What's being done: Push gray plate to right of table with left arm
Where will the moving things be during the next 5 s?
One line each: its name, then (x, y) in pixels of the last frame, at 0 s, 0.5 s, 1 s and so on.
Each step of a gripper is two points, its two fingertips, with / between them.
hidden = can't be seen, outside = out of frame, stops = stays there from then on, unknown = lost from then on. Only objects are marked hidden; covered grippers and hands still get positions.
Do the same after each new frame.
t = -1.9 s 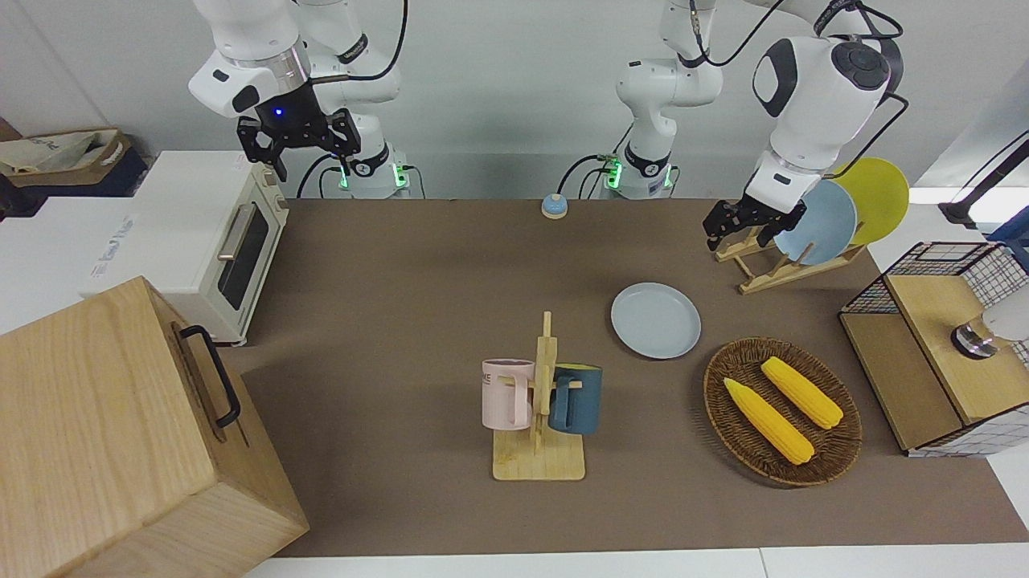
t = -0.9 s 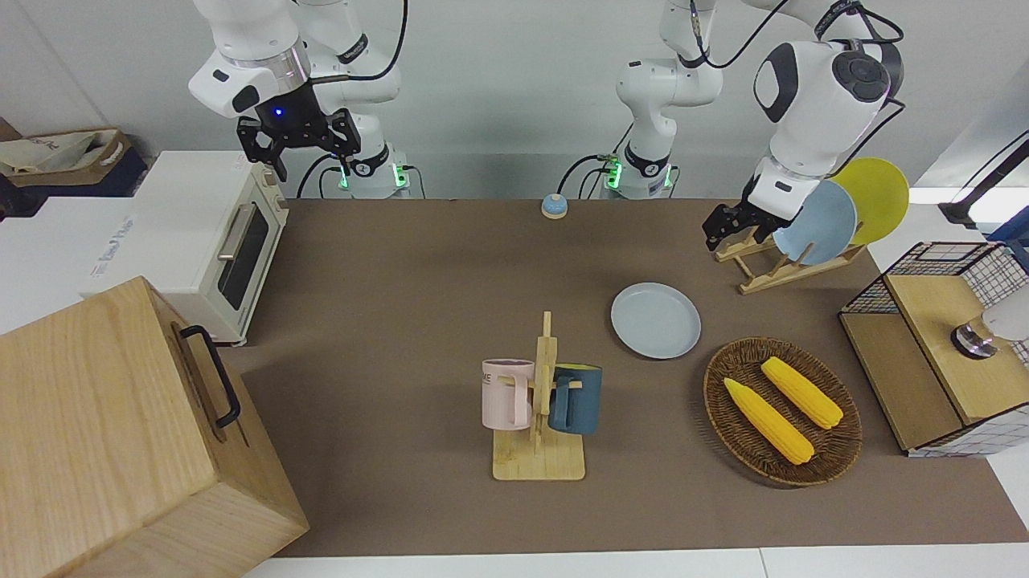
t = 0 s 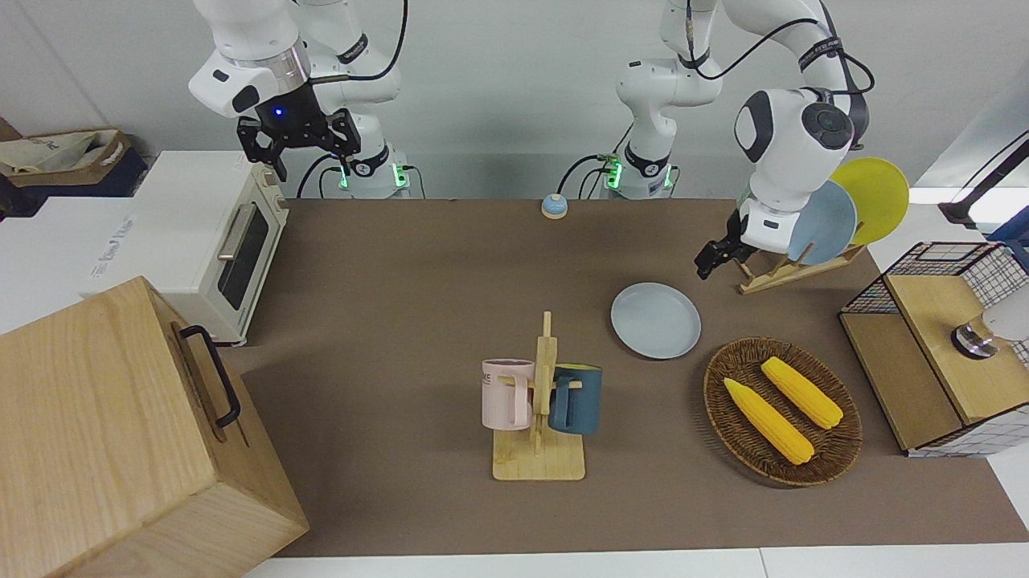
gray plate: (656, 320) (656, 320) (656, 320) (656, 320) (656, 320) (656, 320) (656, 312) (646, 312) (635, 313) (604, 310) (566, 307)
robot's left gripper: (701, 275)/(736, 259) (691, 283)/(723, 268) (686, 289)/(716, 275) (682, 296)/(712, 282) (678, 300)/(708, 286) (681, 301)/(698, 293) (688, 298)/(689, 298) (687, 298)/(688, 298) (651, 297)/(653, 296) (622, 292)/(624, 291) (590, 288)/(591, 288)

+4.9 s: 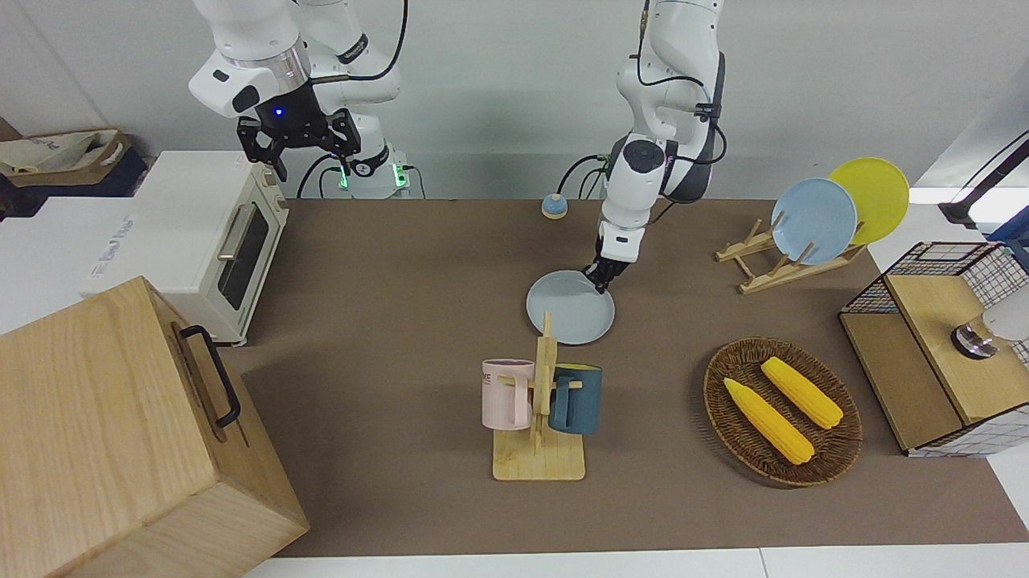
gray plate: (571, 307) (538, 307) (500, 306) (462, 304) (428, 303) (417, 301) stops
robot's left gripper: (594, 288)/(595, 288) (559, 288)/(560, 287) (512, 284)/(513, 284) (482, 284)/(484, 283) (459, 283)/(460, 282) (448, 281)/(450, 280) (444, 285)/(460, 277) (441, 283)/(474, 265) (477, 287)/(513, 267) (534, 281)/(576, 264) (587, 259)/(633, 246)

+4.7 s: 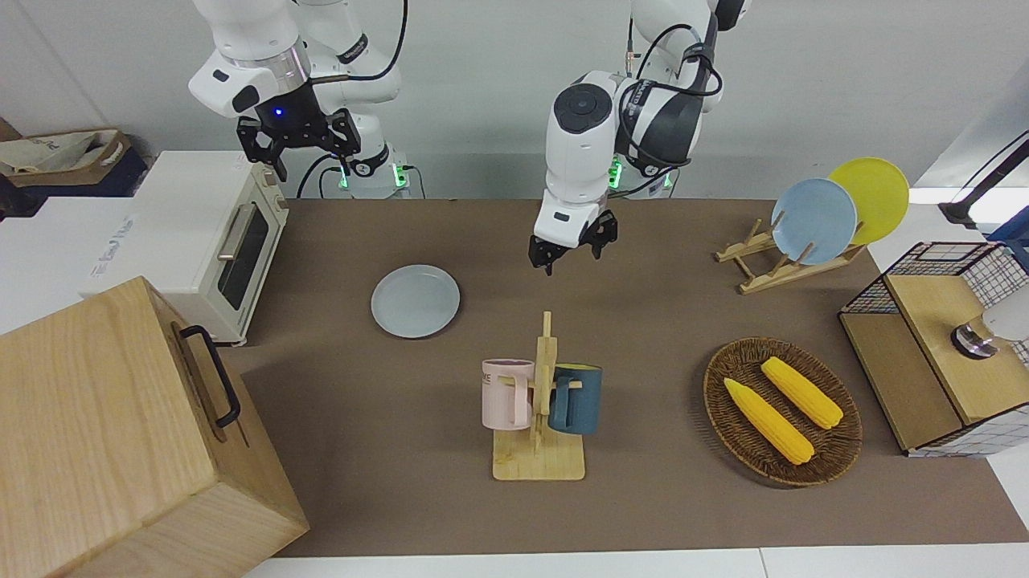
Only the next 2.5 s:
robot's left gripper: (551, 269)/(595, 254) (612, 254)/(659, 241) (695, 234)/(745, 226) (747, 222)/(796, 218) (742, 220)/(790, 218) (725, 218)/(772, 217)

